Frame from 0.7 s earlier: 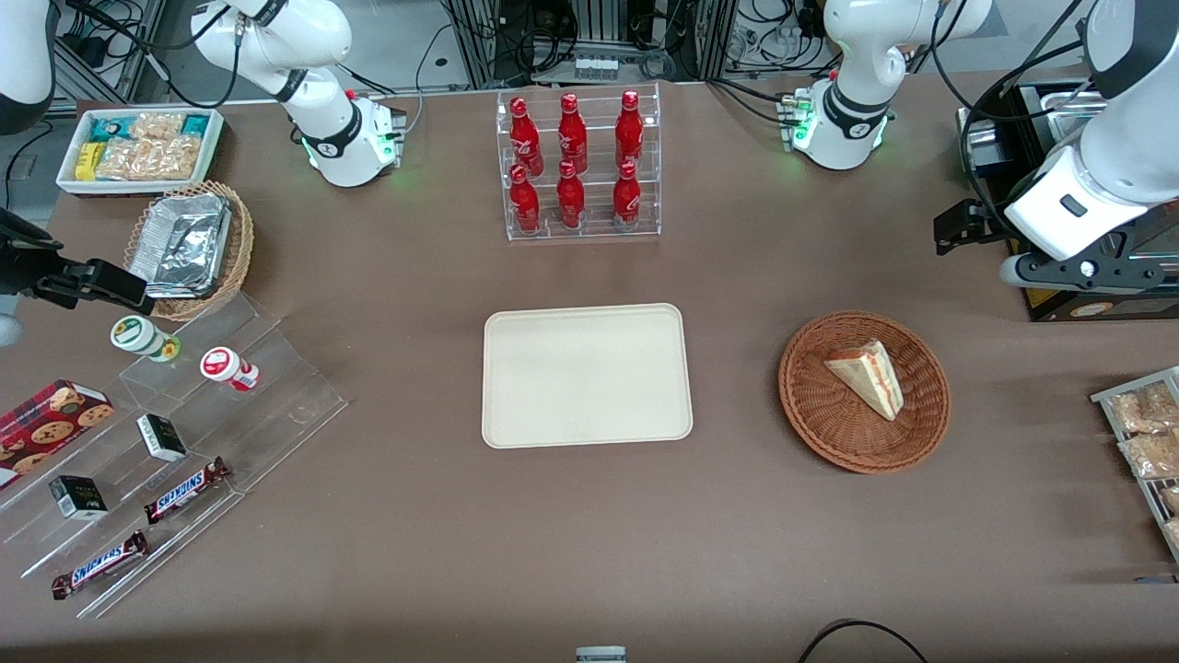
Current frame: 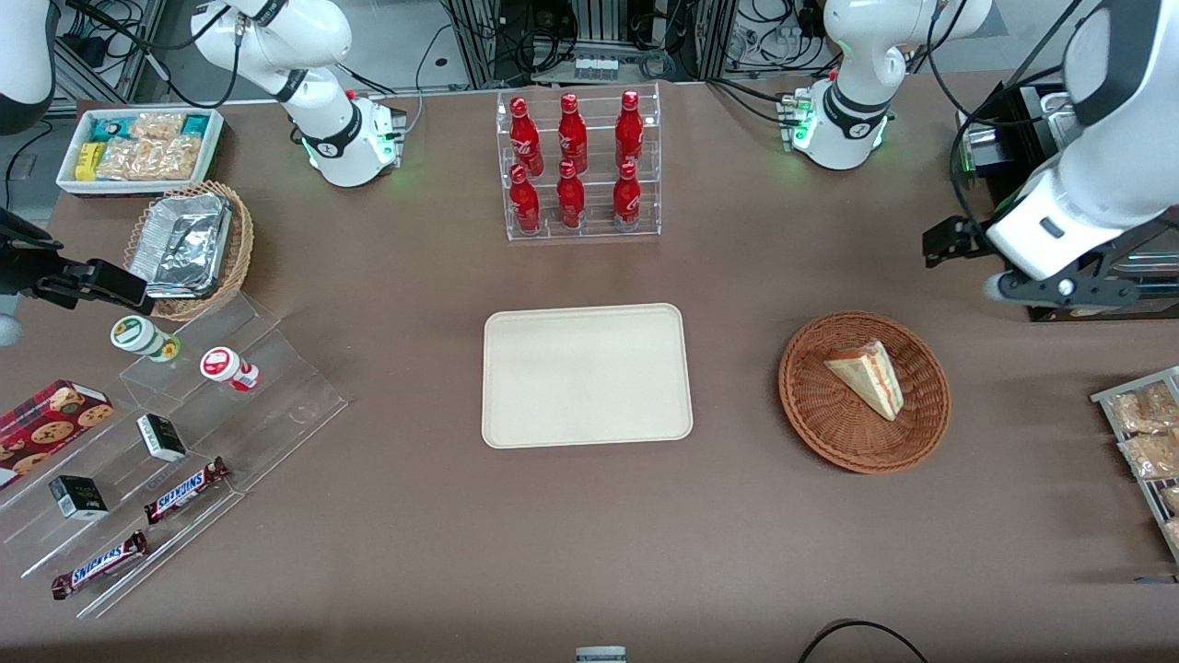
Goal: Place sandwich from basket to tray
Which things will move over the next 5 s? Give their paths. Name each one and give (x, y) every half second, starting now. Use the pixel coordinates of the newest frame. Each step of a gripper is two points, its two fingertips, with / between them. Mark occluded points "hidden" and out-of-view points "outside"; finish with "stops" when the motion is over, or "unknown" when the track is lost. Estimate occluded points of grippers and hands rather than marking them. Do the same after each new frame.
triangular sandwich: (868, 378) (868, 378) (868, 378) (868, 378) (868, 378) (868, 378) (868, 378) (858, 376) (843, 372) (803, 371) (694, 373)
gripper: (930, 262)/(1001, 267) (883, 301)/(945, 307) (853, 328)/(908, 334) (853, 345)/(906, 338) (858, 374)/(897, 344) (862, 372)/(897, 339) (856, 372)/(888, 338) (849, 377)/(874, 349) (859, 366)/(870, 355) (802, 345)/(811, 340) (682, 337)/(692, 335)

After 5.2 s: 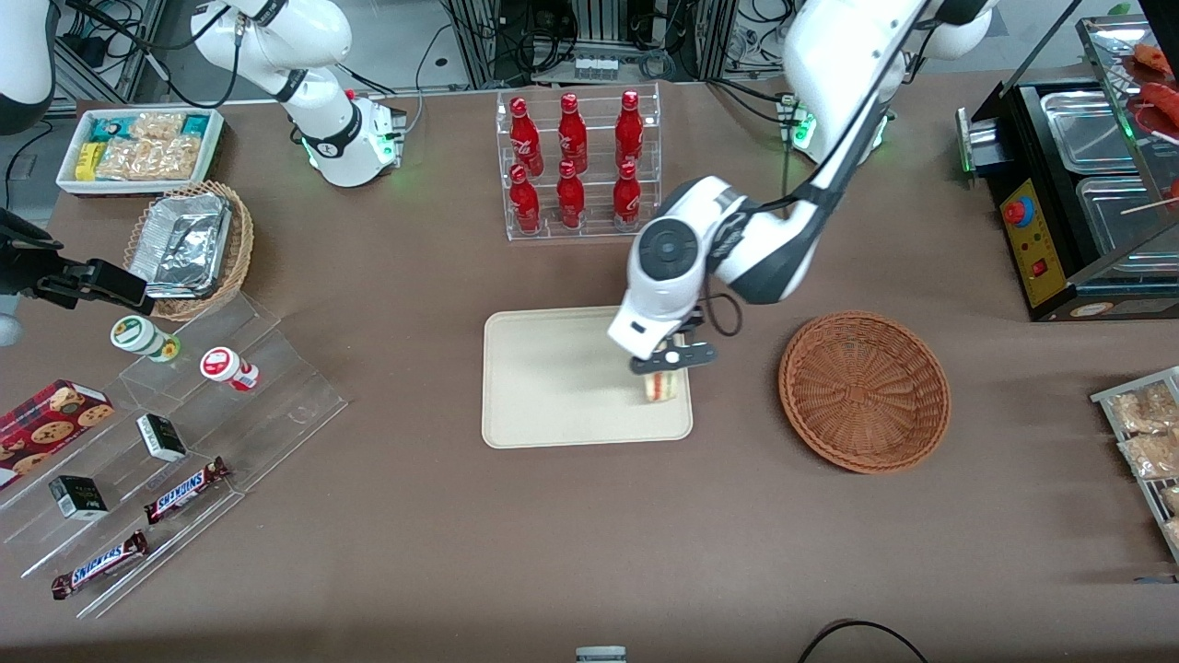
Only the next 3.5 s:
triangular sandwich: (660, 374) (636, 372) (612, 371) (599, 370) stops
gripper: (654, 339)/(664, 337) (597, 339)/(607, 337) (592, 349)/(601, 347) (592, 352)/(601, 349) (576, 356)/(613, 345) (568, 349)/(618, 335) (634, 351)/(692, 342) (750, 359)/(813, 356)

